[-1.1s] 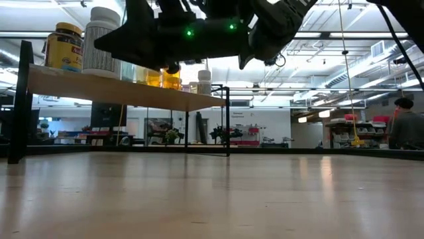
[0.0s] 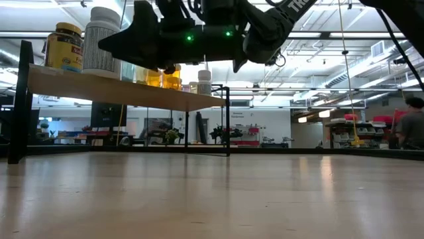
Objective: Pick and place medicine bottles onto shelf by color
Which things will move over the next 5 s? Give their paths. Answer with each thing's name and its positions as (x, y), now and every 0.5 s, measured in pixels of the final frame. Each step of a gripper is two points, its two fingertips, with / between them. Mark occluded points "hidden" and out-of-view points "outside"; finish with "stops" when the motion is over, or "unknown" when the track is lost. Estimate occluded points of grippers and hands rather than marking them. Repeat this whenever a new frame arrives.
robot's right gripper: (101, 44)/(113, 53) (130, 98)/(139, 102) (236, 77)/(239, 81) (288, 82)/(288, 85) (296, 86)/(296, 87) (296, 94)/(296, 95) stops

